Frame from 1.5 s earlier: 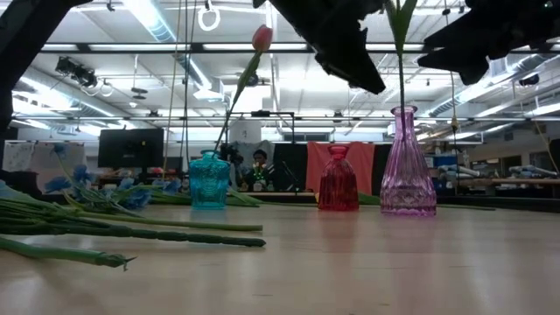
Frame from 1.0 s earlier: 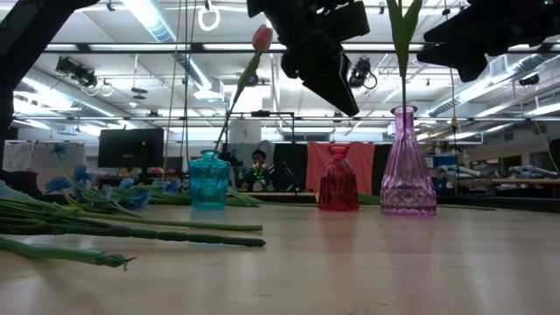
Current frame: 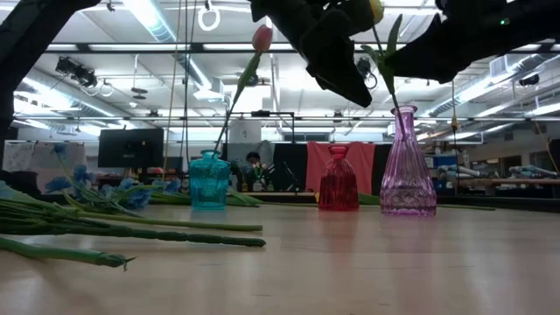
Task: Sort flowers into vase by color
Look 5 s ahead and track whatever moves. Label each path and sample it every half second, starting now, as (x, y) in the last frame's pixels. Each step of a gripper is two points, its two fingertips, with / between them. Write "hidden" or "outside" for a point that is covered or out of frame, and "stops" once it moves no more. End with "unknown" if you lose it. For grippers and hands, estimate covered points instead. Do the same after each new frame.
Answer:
yellow tulip: (389, 201) (389, 201) (389, 201) (389, 201) (389, 201) (389, 201) (390, 196) (391, 168) (388, 73) (451, 31) (448, 31)
robot's left gripper: (370, 105)/(371, 101) (336, 67)/(329, 57) (276, 108)/(266, 97) (263, 77)/(257, 66) (253, 96)/(246, 87) (260, 80)/(254, 70) (259, 82)/(253, 71) (260, 79)/(255, 67) (261, 79)/(255, 65) (279, 55)/(277, 41) (344, 98)/(352, 89)
robot's right gripper: (386, 63)/(388, 72) (409, 43)/(407, 57) (431, 101)/(433, 109) (409, 148)/(415, 150) (401, 191)/(408, 191) (387, 208)/(393, 205) (390, 215)/(393, 215) (394, 197)/(395, 197) (387, 78)/(387, 78) outside outside

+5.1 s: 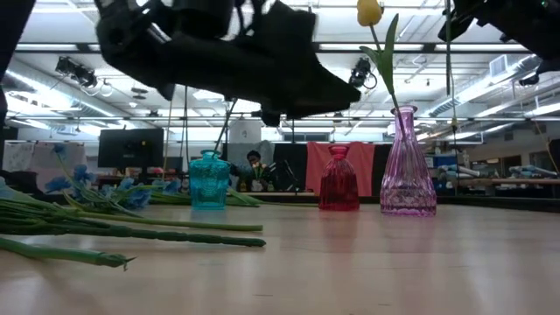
yellow tulip: (388, 84) (388, 84) (388, 84) (388, 84) (387, 85) (385, 83) (385, 48) (385, 35) (381, 42) (372, 68) (368, 92)
yellow tulip: (448, 31) (428, 31) (410, 31) (397, 33) (384, 33) (380, 39) (389, 21) (388, 19) (393, 31) (391, 56) (388, 81)
purple glass vase: (408, 168) (408, 168) (408, 168) (407, 168) (404, 167) (404, 165) (405, 130) (403, 116) (401, 122) (393, 145) (390, 163)
robot's left gripper: (352, 104)/(362, 96) (374, 125)/(399, 115) (376, 133)/(403, 122) (398, 135)/(427, 127) (402, 126)/(415, 122) (403, 121)/(414, 118) (398, 81)/(407, 75) (398, 70)/(407, 63) (398, 75)/(408, 69) (395, 102)/(405, 98) (390, 126)/(400, 123)
robot's right gripper: outside outside outside outside (374, 17)/(373, 18) (371, 30)/(369, 33) (387, 21)/(385, 23) (387, 32)/(385, 34) (396, 37)/(386, 50) (404, 88)/(401, 99) (418, 115)/(421, 124)

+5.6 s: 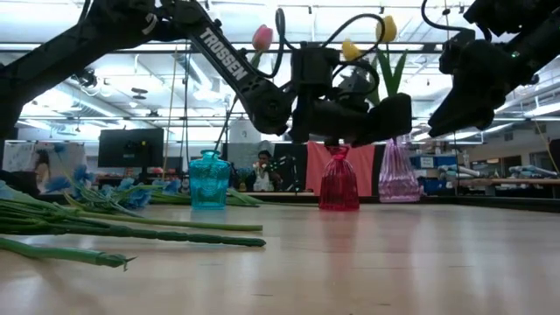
yellow tulip: (374, 107) (396, 100) stops
yellow tulip: (391, 94) (414, 84) stops
purple glass vase: (398, 166) (417, 169) stops
pink tulip: (92, 215) (92, 215) (92, 215) (92, 215) (92, 215) (92, 215) (92, 215) (92, 215) (91, 217) (113, 205) (173, 167)
robot's left gripper: (395, 131)/(405, 128) (416, 130)/(426, 127) (419, 131)/(432, 128) (407, 124)/(425, 123) (386, 113)/(405, 113) (317, 90)/(326, 85) (244, 148)/(233, 143) (140, 199)/(113, 204) (126, 239)/(107, 247) (178, 186)/(177, 187) (262, 114)/(262, 114)
robot's right gripper: (431, 125)/(432, 135) (436, 119)/(434, 131) (437, 115)/(435, 128) (437, 115)/(435, 128) (437, 112)/(434, 125) (433, 74)/(421, 93) (414, 88)/(401, 104) (390, 87)/(377, 105) (383, 81)/(372, 99) (382, 62)/(367, 83) (364, 41)/(354, 57)

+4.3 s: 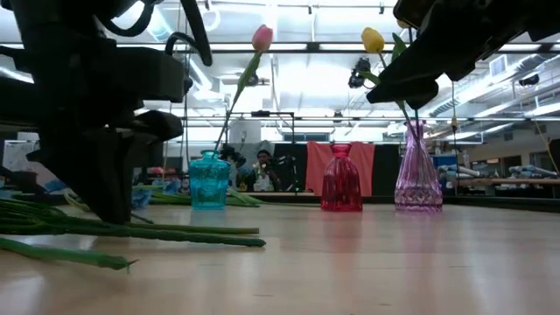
pink tulip: (89, 220) (149, 182) (209, 144) (226, 132) (229, 133) (224, 49) hidden hidden hidden hidden hidden
robot's left gripper: (126, 230)/(124, 231) (243, 129)/(243, 129) (279, 103)/(279, 103) (288, 91)/(288, 91) (290, 53)/(291, 52) outside (355, 17)/(359, 10) outside outside outside outside
robot's right gripper: (384, 80)/(372, 98) (368, 44)/(355, 63) (360, 14)/(350, 32) (357, 33)/(352, 42) (350, 46)/(349, 47) outside outside outside outside outside outside

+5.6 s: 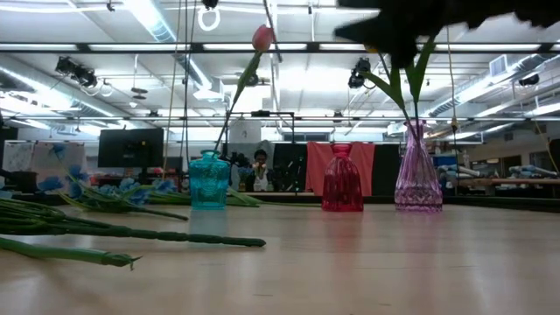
pink tulip: (270, 22) (210, 7) (166, 39) (177, 45) (189, 50) (201, 61) (214, 77) (218, 89) (221, 90) (224, 90) (226, 90)
robot's left gripper: outside (227, 40)/(227, 39) (188, 65)/(188, 64) (190, 75)/(190, 75) (205, 89)/(205, 89) (219, 109)/(219, 109) (223, 143)/(223, 143) (221, 147)/(223, 148) (192, 125)/(191, 121) (141, 177)/(124, 176) (143, 214)/(125, 220)
robot's right gripper: (337, 7)/(335, 36) (236, 106)/(248, 120) (196, 140)/(214, 147) (200, 154)/(219, 157) (203, 165)/(222, 168) (206, 176)/(226, 178) (206, 176)/(225, 178) (205, 175)/(224, 178) (224, 156)/(241, 157) (217, 136)/(233, 139) (213, 129)/(229, 131)

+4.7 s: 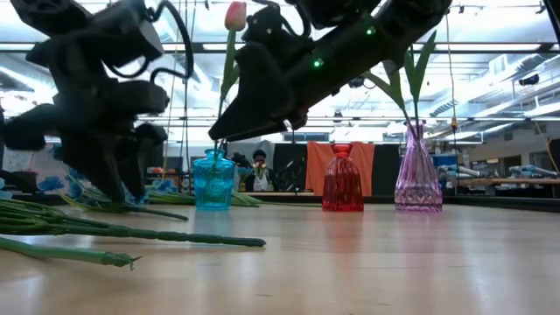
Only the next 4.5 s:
blue flower bunch: (103, 195) (92, 196) (94, 186) (105, 170) (126, 151) (159, 128) (197, 31) (203, 12) (203, 28) (202, 18)
robot's left gripper: (139, 200)/(118, 204) (134, 217)/(129, 219) (174, 169)/(172, 169) (192, 151)/(191, 151) (195, 148)/(193, 148) (191, 97)/(186, 91) (219, 40)/(218, 33) outside (221, 6)/outside (221, 4)/outside
robot's right gripper: (214, 133)/(229, 136) (214, 128)/(230, 130) (212, 128)/(228, 132) (222, 134)/(229, 134) (230, 140)/(231, 140) (231, 109)/(233, 110) (232, 36)/(235, 37) outside outside/(249, 0) outside

